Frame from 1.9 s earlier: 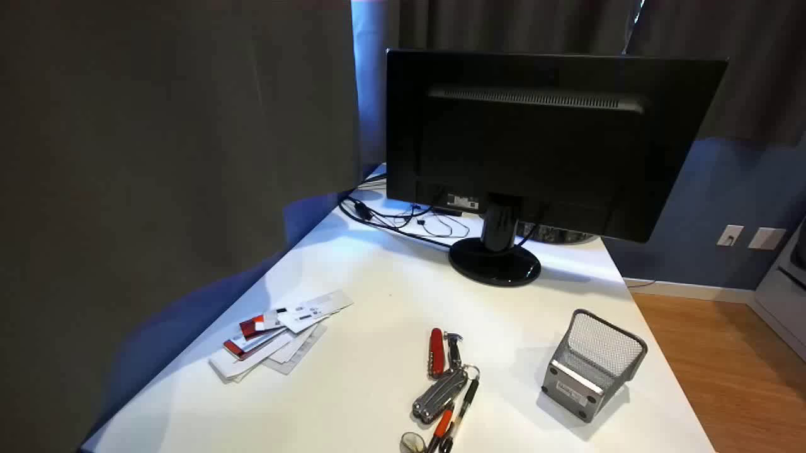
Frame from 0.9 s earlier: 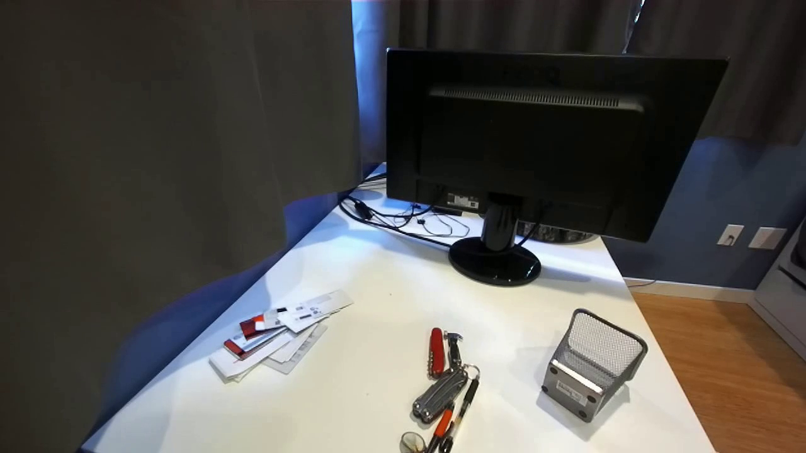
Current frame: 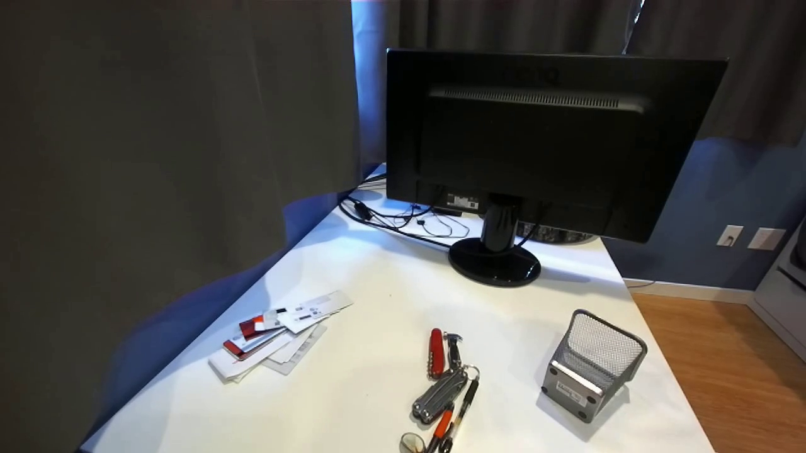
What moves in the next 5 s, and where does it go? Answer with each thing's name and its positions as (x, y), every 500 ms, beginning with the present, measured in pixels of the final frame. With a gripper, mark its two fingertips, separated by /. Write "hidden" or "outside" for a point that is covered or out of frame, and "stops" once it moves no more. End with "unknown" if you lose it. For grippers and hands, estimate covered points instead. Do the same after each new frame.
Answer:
gripper: outside outside outside outside (805, 441)/outside outside outside outside outside outside outside

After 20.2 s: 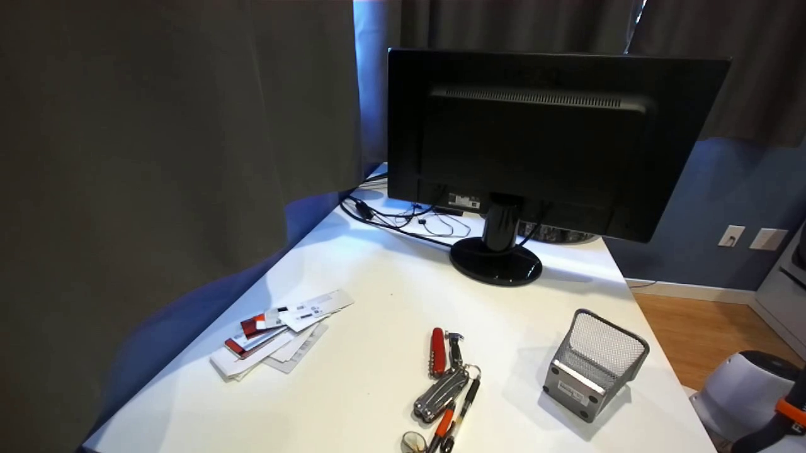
green pen: hidden hidden hidden hidden hidden hidden (729, 388) (704, 356) (666, 331) (635, 328) (613, 326)
gripper: outside outside outside (691, 436)/(688, 439) (689, 425)/(687, 429) (708, 406)/(705, 409) (721, 372)/(718, 375) (692, 334)/(689, 338) (647, 309)/(645, 313) (614, 301)/(612, 304) (605, 306)/(599, 315)

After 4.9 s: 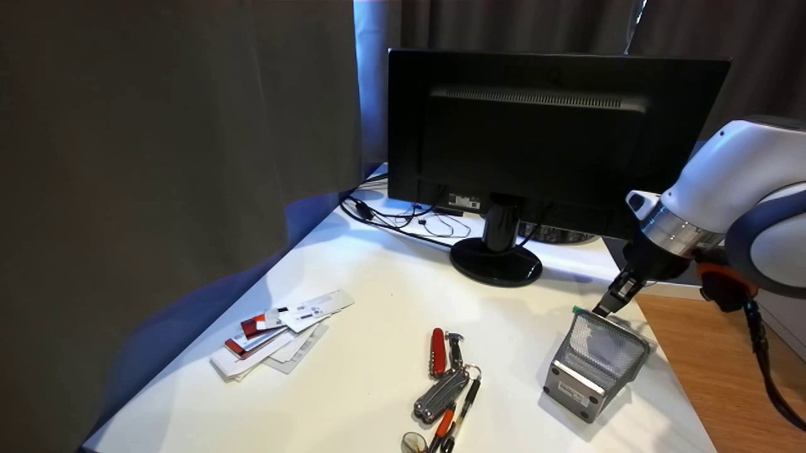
gray mesh pen holder: (594, 364) (594, 364) (594, 364) (594, 364) (594, 364) (594, 364) (589, 357) (588, 350) (596, 346) (605, 345) (615, 343)
gripper: (604, 308)/(600, 313) (617, 303)/(604, 320) (643, 298)/(627, 318) (640, 301)/(636, 320) (639, 327)/(646, 345) (622, 341)/(633, 356) (610, 353)/(616, 359) (607, 351)/(608, 352) (626, 375)/(628, 377) (641, 369)/(643, 372) (645, 354)/(647, 358)

